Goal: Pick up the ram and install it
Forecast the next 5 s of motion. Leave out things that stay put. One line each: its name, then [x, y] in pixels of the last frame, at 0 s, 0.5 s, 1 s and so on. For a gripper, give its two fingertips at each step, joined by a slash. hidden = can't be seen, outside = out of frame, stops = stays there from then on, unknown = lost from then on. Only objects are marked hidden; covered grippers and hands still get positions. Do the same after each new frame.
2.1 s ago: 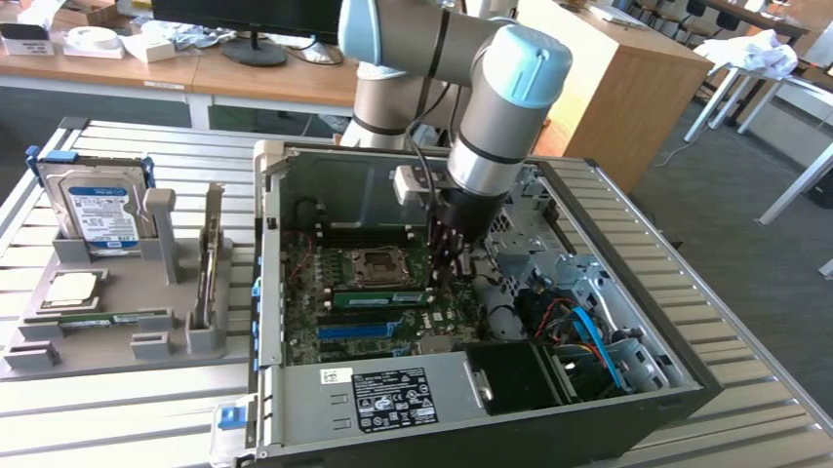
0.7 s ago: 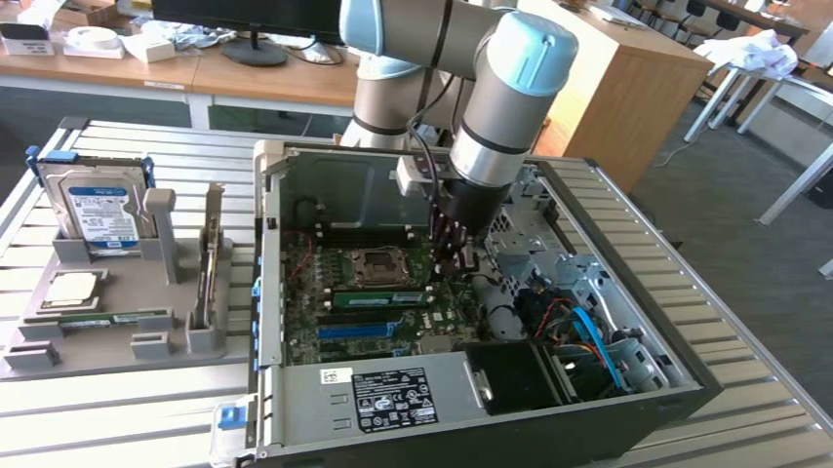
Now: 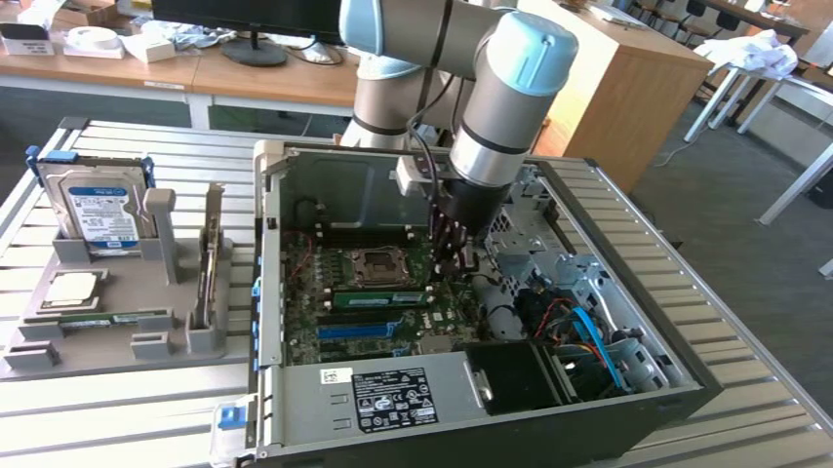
gripper: [434, 280]/[434, 280] [427, 280]/[427, 280] [418, 280]/[419, 280] [407, 280]/[407, 281] [400, 281]/[400, 281] [393, 281]/[394, 281] [387, 281]/[387, 281] [381, 281]/[381, 281] [376, 281]/[376, 281] [371, 282]/[371, 282] [366, 282]/[366, 282]

